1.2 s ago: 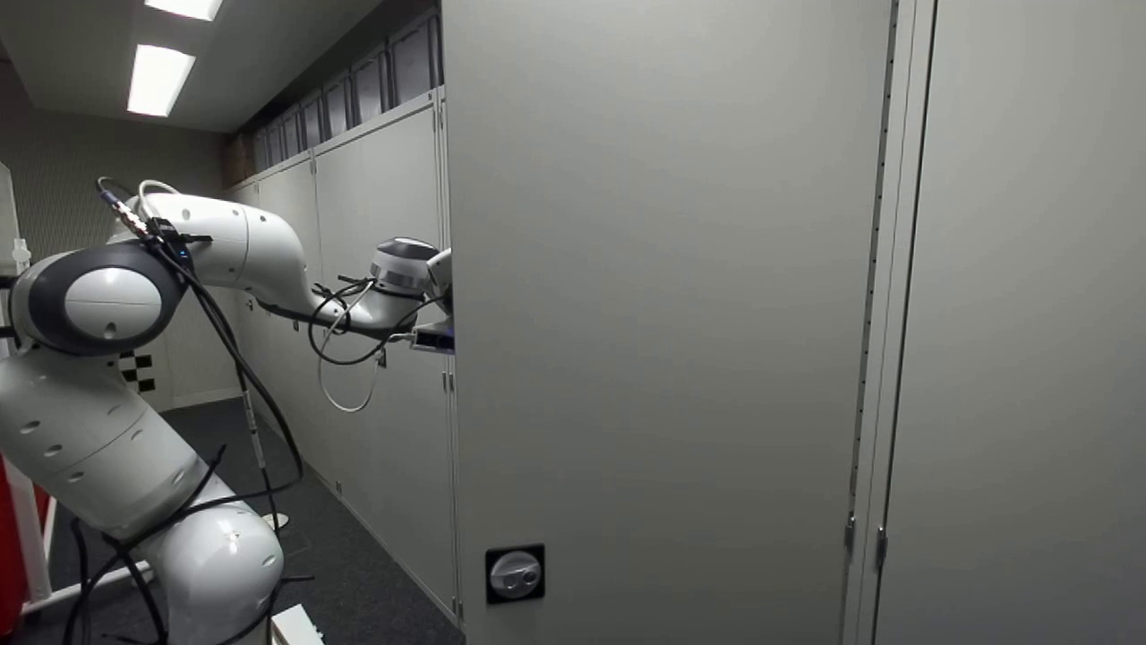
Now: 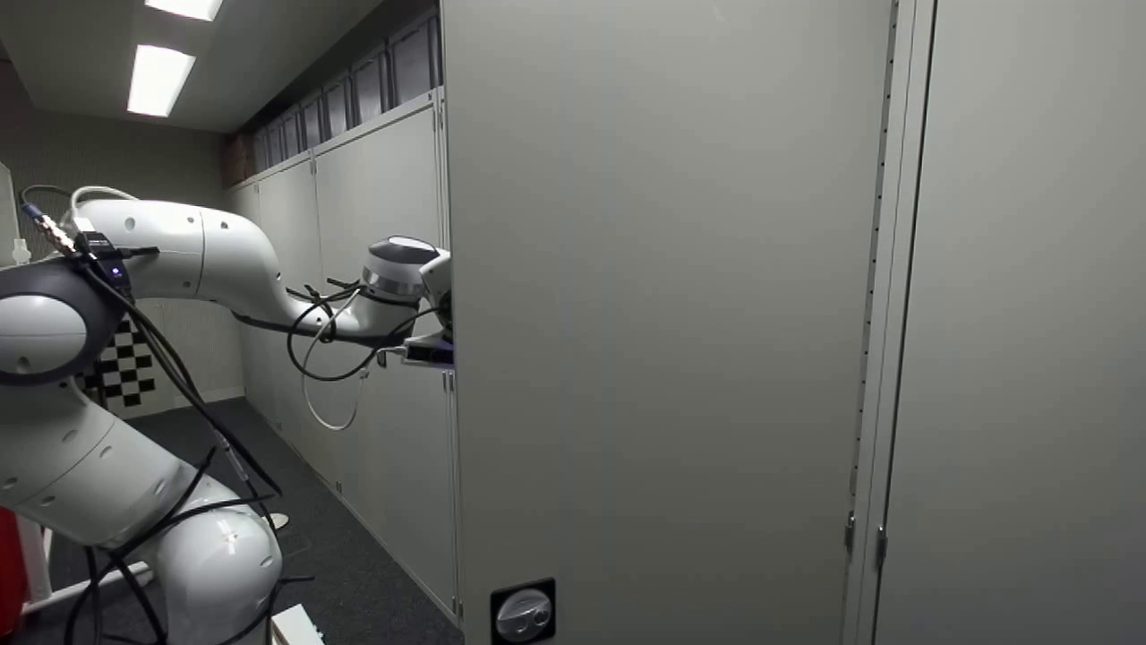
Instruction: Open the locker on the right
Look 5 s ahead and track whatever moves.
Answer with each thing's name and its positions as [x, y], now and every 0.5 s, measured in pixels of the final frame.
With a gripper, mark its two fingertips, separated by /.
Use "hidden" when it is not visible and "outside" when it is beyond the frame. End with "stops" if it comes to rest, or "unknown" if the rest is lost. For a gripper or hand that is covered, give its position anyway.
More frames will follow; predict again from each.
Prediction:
gripper: [512, 368]/[513, 368] [513, 371]/[513, 371] [533, 366]/[533, 366] [541, 357]/[541, 357] [545, 348]/[545, 348] [532, 344]/[532, 344] [516, 346]/[515, 346] [503, 358]/[503, 358] [492, 369]/[491, 369] stops

